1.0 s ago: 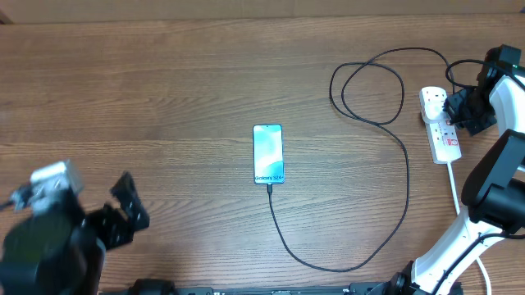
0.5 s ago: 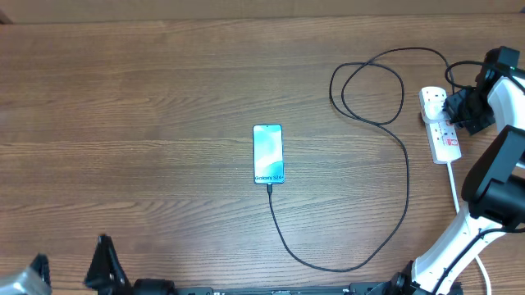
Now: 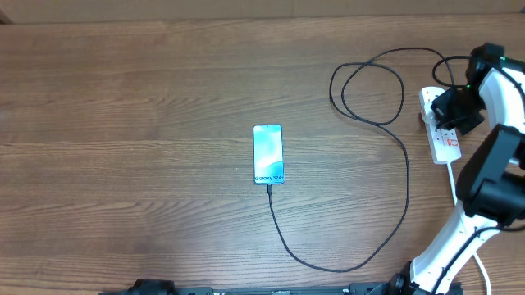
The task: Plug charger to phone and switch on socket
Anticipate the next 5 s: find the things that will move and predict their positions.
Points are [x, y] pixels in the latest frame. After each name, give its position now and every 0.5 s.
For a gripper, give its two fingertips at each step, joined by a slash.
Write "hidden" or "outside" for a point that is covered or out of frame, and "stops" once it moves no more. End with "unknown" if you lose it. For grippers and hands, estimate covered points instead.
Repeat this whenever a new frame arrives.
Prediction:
robot's left gripper: outside outside [85, 202]/[128, 187] [131, 176]/[168, 166] [132, 177]/[173, 169] [128, 178]/[169, 169] stops
robot's right gripper: [439, 126]/[439, 126] outside outside outside outside outside outside outside outside [523, 284]/outside [460, 230]/[494, 229]

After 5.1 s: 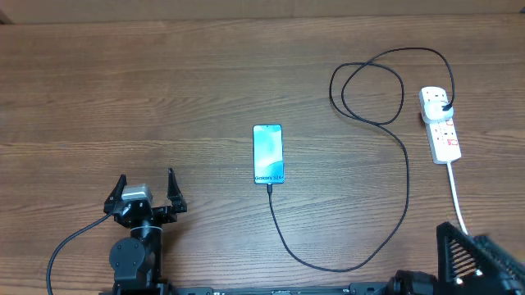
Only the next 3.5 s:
robot's right gripper: [443, 237]/[476, 244] [482, 154]/[519, 184] [422, 140]/[453, 150] [409, 155]/[438, 165] [388, 162]/[426, 168] [378, 166]/[421, 165] stops

